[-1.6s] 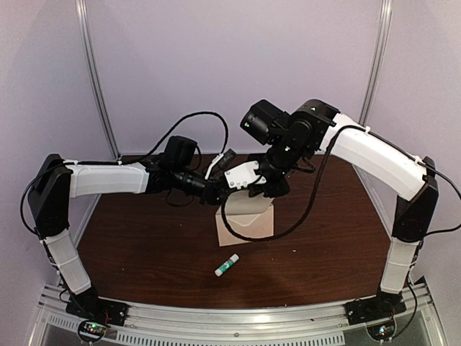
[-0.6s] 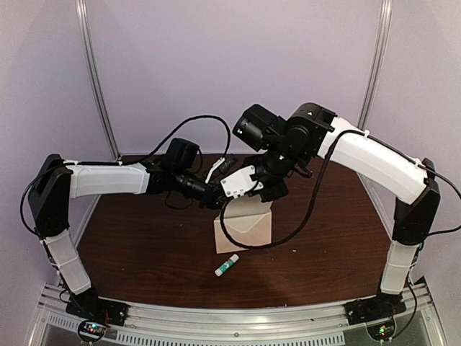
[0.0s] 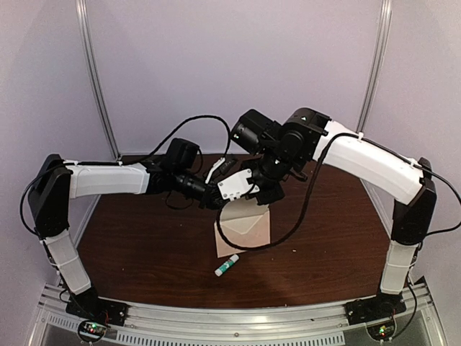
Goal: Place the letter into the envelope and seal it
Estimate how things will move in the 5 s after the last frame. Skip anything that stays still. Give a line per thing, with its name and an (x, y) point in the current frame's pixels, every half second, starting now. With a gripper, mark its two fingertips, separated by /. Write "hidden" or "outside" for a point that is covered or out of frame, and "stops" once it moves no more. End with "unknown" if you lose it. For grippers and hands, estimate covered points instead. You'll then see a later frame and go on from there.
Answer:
cream folded letter: (243, 208) (245, 209) (246, 210) (247, 211) (246, 209) (247, 213) (249, 210) (252, 203) (246, 214) (244, 212) (249, 227)
peach envelope: (243, 232) (243, 229) (243, 226) (245, 229) (242, 223) (245, 228) (248, 231) (249, 230) (247, 223) (250, 222) (262, 237)
robot's right gripper: (248, 198)/(248, 197) (247, 201)/(246, 201) (251, 200)/(251, 200) (252, 197)/(252, 197) (251, 200)/(251, 199) (252, 200)/(252, 199) (260, 192)/(260, 192) (260, 187)/(260, 186) (256, 194)/(256, 187) (286, 176)/(291, 167) (288, 213)/(293, 206)

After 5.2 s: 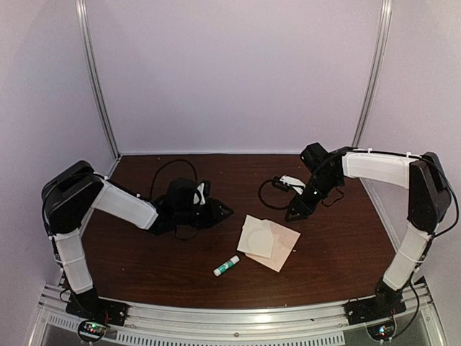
cream folded letter: (256, 237) (256, 237) (256, 237) (256, 237) (256, 236) (256, 235) (251, 217) (241, 201) (229, 186) (223, 186) (222, 191)
peach envelope: (272, 244) (272, 244) (271, 244) (271, 244) (269, 243) (267, 241) (264, 235) (261, 229) (259, 227) (257, 227) (255, 229)
robot's left gripper: (226, 215)/(232, 211) (230, 215)/(239, 214) (235, 239)/(241, 237) (238, 242)/(244, 241) (244, 243)/(244, 243) (242, 240)/(242, 240) (233, 223)/(234, 223) (230, 215)/(230, 215) (215, 192)/(215, 192) (211, 187)/(211, 187) (209, 198)/(209, 198)
robot's right gripper: (286, 220)/(291, 214) (291, 239)/(295, 232) (293, 244)/(298, 237) (293, 248)/(298, 241) (291, 246)/(296, 239) (287, 241)/(292, 234) (284, 238)/(289, 229) (284, 233)/(289, 223) (265, 231)/(275, 217) (257, 236)/(266, 221) (259, 241)/(263, 222)

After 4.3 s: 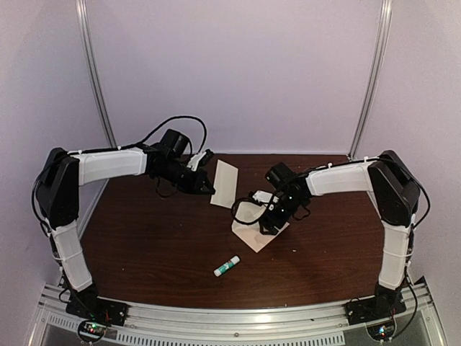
cream folded letter: (224, 184) (223, 189) (221, 194) (220, 199) (218, 205) (217, 210) (216, 215) (214, 220) (213, 225) (212, 231) (210, 236)
peach envelope: (258, 226) (256, 228) (254, 230) (252, 232) (250, 234) (249, 236) (247, 238) (245, 240) (243, 242) (241, 244) (239, 246)
green and white glue stick: (227, 266) (229, 268) (230, 271) (232, 273) (234, 276) (235, 278) (237, 281) (239, 283) (240, 286) (242, 288) (243, 291)
robot's left gripper: (214, 192)/(214, 192) (211, 186)/(211, 186) (209, 204)/(209, 204) (209, 215)/(209, 215) (206, 222)/(206, 222) (203, 229)/(203, 229) (203, 229)/(203, 229) (196, 235)/(196, 235) (200, 239)/(200, 239) (200, 244)/(200, 244) (199, 243)/(199, 243)
robot's right gripper: (262, 233)/(273, 218) (254, 243)/(259, 226) (264, 234)/(269, 213) (266, 247)/(272, 230) (263, 242)/(270, 225) (257, 250)/(263, 230) (251, 253)/(257, 234) stops

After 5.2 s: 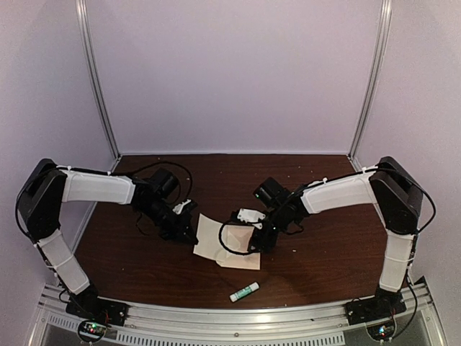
cream folded letter: (210, 238) (210, 237) (211, 236) (211, 235) (211, 235) (212, 234) (212, 233) (213, 232) stops
robot's left gripper: (197, 243)/(197, 243) (196, 246)/(196, 246) (196, 246)/(199, 245) (203, 234)/(208, 233) (202, 238)/(203, 238) (202, 236)/(202, 236) (207, 224)/(207, 224) (211, 215)/(211, 215) (208, 225)/(208, 225) stops
robot's right gripper: (249, 252)/(256, 233) (249, 252)/(256, 233) (250, 251)/(256, 232) (250, 251)/(257, 232) (250, 250)/(257, 232) (264, 253)/(270, 236) (268, 253)/(274, 234) (262, 252)/(269, 233) (258, 254)/(265, 236) stops

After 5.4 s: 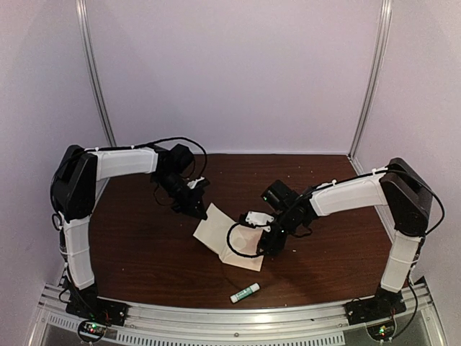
cream folded letter: (215, 229) (215, 230) (215, 231) (215, 231) (215, 232) (215, 233) (215, 233) (215, 234) (217, 236) (219, 238) (220, 238)
robot's left gripper: (206, 219)/(206, 219) (206, 223)/(206, 223) (211, 219)/(211, 219) (208, 217)/(208, 217) (209, 219)/(209, 219) (210, 222)/(210, 222) (209, 222)/(209, 222) (207, 224)/(207, 224) (216, 220)/(216, 220) (215, 228)/(215, 228) (217, 228)/(218, 228)
robot's right gripper: (257, 254)/(264, 235) (257, 254)/(264, 235) (256, 255)/(263, 236) (256, 256)/(263, 237) (256, 256)/(263, 237) (256, 256)/(263, 237) (256, 256)/(263, 237) (256, 256)/(263, 237) (256, 257)/(263, 238) (257, 241)/(265, 220) (261, 252)/(268, 233)

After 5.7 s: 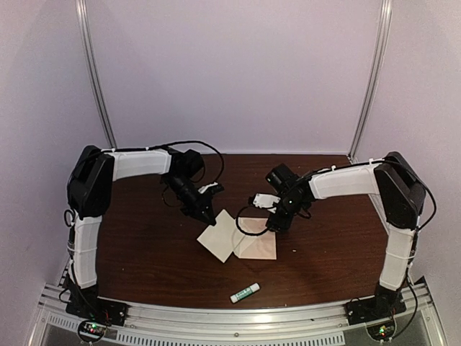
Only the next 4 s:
cream folded letter: (220, 236) (226, 221) (229, 213) (229, 225) (228, 229) (227, 227) (226, 229) (224, 233) (223, 237)
peach envelope: (254, 239) (253, 239) (253, 239) (253, 239) (252, 239) (251, 240) (249, 242) (245, 245) (240, 248)
robot's left gripper: (214, 225)/(214, 225) (219, 206)/(219, 206) (220, 209)/(220, 209) (220, 219)/(220, 219) (220, 223)/(220, 224) (219, 221)/(219, 221) (216, 221)/(216, 221) (216, 225)/(216, 225) (211, 232)/(211, 232)
robot's right gripper: (270, 230)/(278, 211) (268, 221)/(277, 201) (270, 246)/(276, 224) (266, 250)/(272, 229) (262, 247)/(269, 228) (266, 243)/(273, 223) (267, 252)/(271, 230) (260, 257)/(263, 236) (259, 257)/(263, 237)

